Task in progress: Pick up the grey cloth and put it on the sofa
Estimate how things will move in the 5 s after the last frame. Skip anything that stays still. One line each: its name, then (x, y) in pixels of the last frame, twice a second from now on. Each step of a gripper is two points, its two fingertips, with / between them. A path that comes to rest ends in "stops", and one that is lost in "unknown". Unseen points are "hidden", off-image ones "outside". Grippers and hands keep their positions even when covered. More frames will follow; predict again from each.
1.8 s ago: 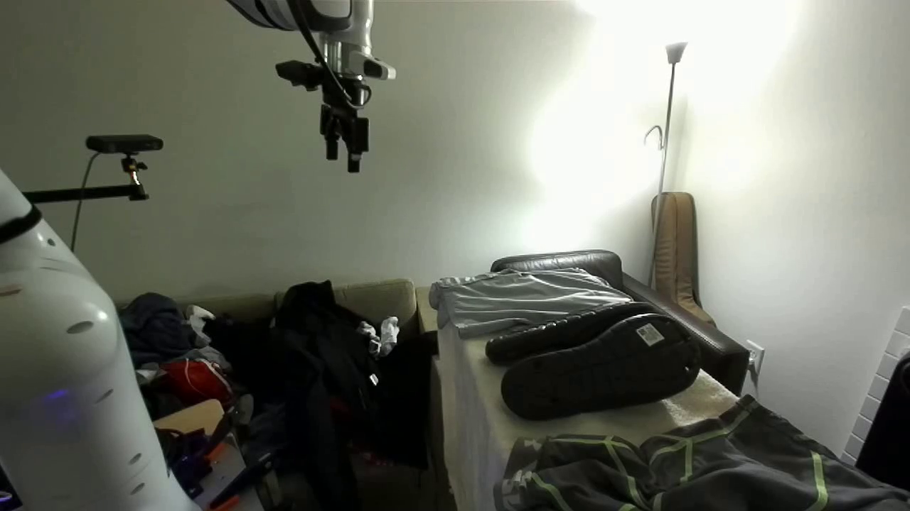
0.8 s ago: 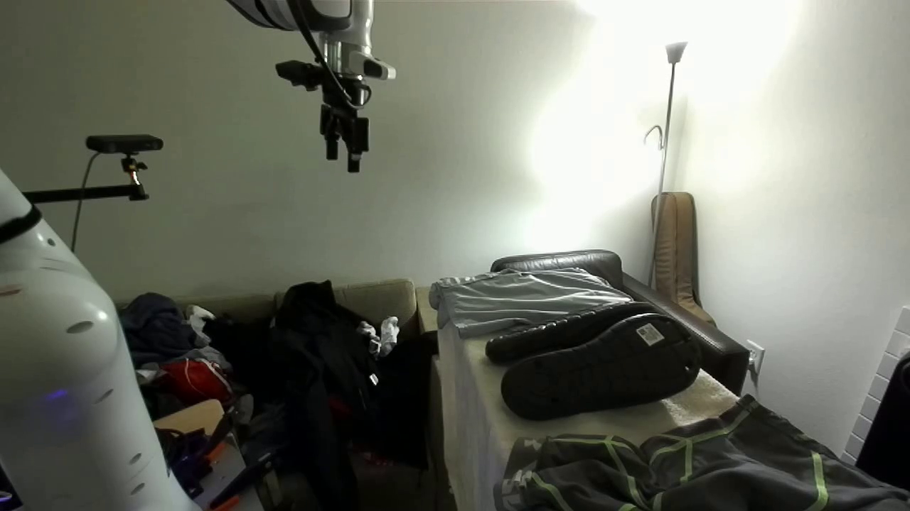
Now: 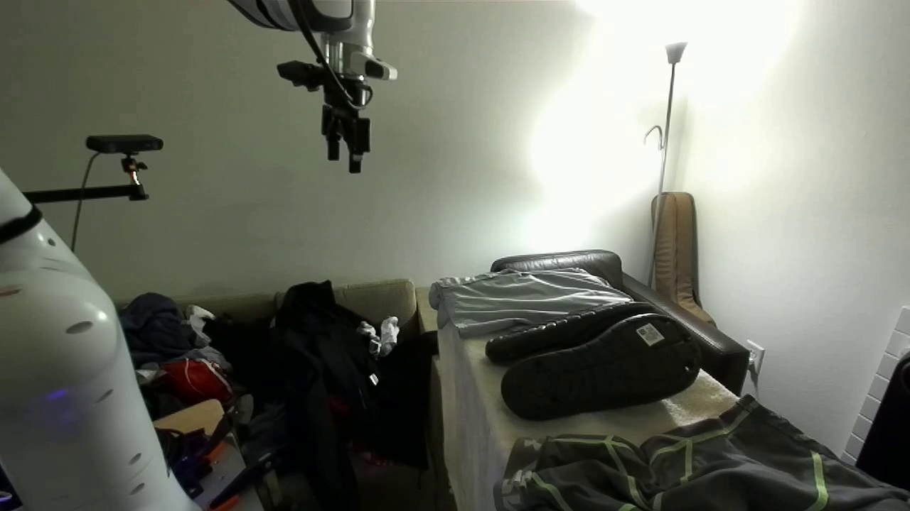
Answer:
gripper: (354, 173)/(335, 162) (373, 184)/(355, 174) (400, 213)/(377, 207) (431, 235)/(403, 231) (462, 261)/(427, 259) (502, 275)/(464, 273) (515, 285)/(477, 282) (522, 295)/(485, 292) (526, 301)/(489, 298) (528, 316)/(492, 312) (528, 298)/(501, 294)

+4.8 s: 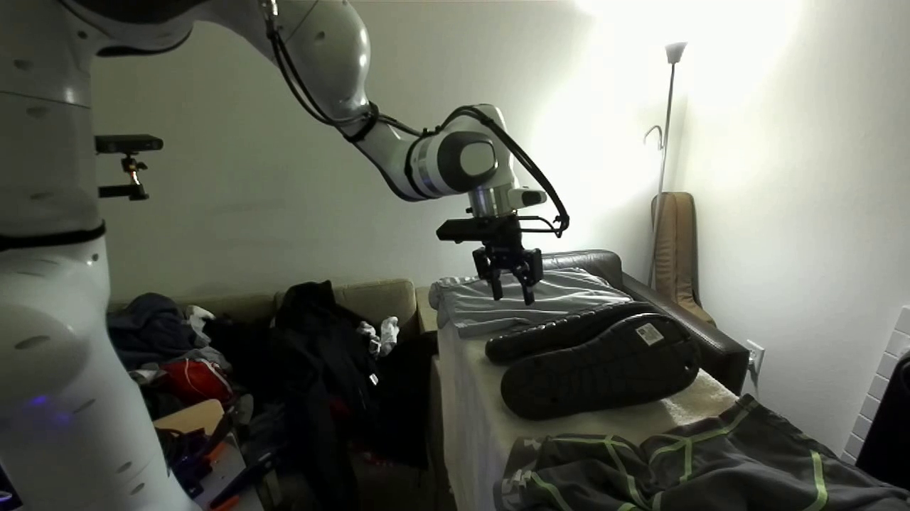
gripper: (529, 304)/(500, 300) (530, 295)/(495, 290) (533, 318)/(496, 310) (527, 324)/(490, 316) (516, 324)/(481, 315) (511, 329)/(490, 323) (503, 329)/(500, 328) (506, 311)/(504, 310) (463, 249)/(461, 249) (448, 243)/(446, 244) (475, 255)/(463, 256)

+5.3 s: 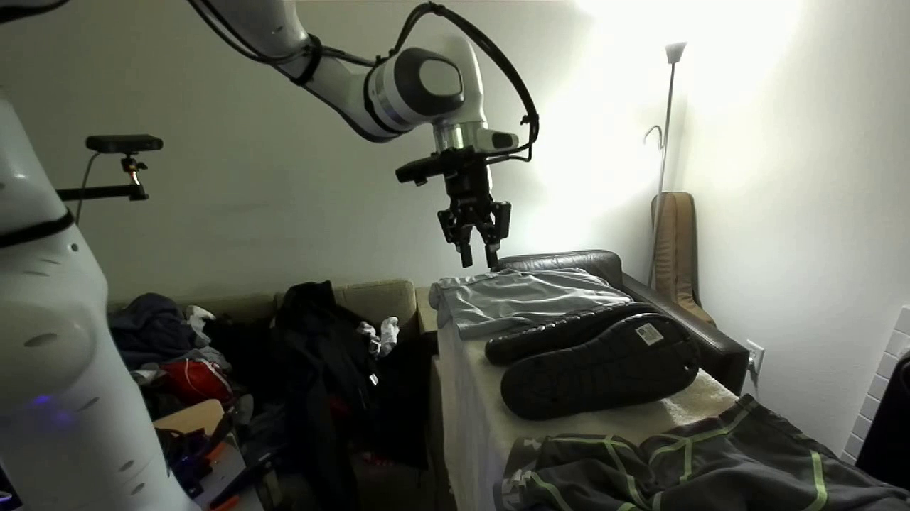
gripper: (492, 266)/(469, 266) (502, 277)/(465, 276) (498, 293)/(468, 288) (502, 305)/(478, 296) (515, 321)/(492, 309) (512, 335)/(490, 320) (492, 332)/(472, 317) (487, 336)/(473, 324) (484, 340)/(479, 337) (491, 350)/(489, 349) (478, 279)/(476, 280)

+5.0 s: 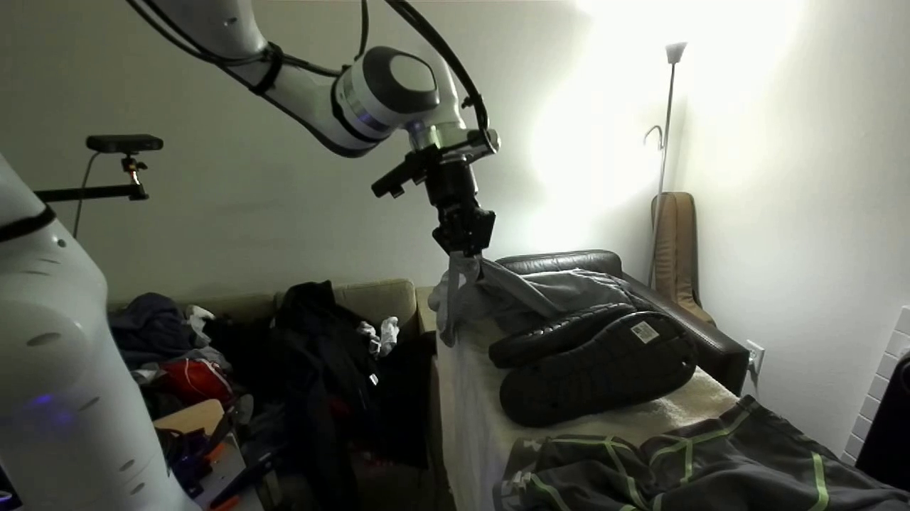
grey cloth: (520, 295) (504, 286) (491, 282) (487, 282) (484, 282) (482, 284) (480, 286) (465, 287) (444, 292) (416, 300) (367, 343)
gripper: (478, 279)/(476, 280) (442, 237)/(440, 237) (408, 231)/(406, 231) (390, 234)/(388, 234) (389, 227)/(387, 227) (388, 227)/(387, 227) (380, 236)/(379, 236) (357, 250)/(356, 250) (344, 256)/(343, 256) (326, 261)/(325, 261) (316, 266)/(315, 266)

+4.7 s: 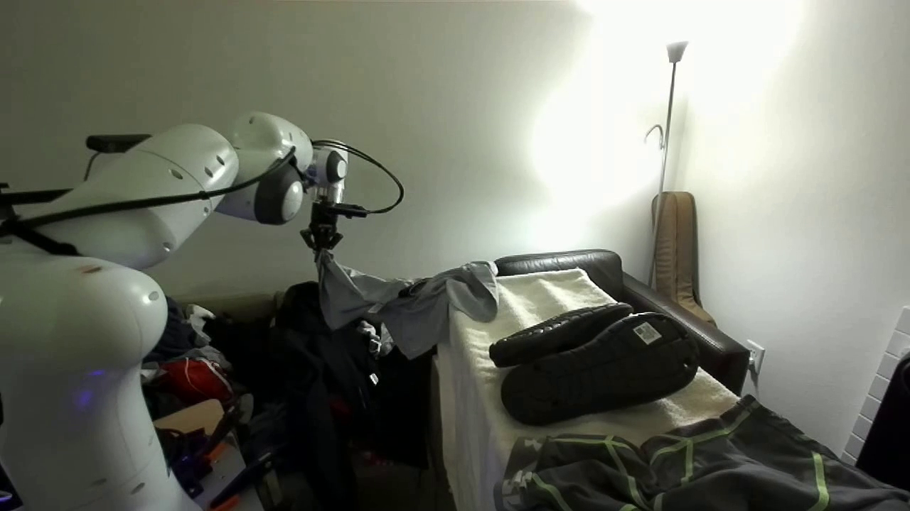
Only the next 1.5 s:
grey cloth: (407, 302) (351, 359) (351, 355) (352, 352)

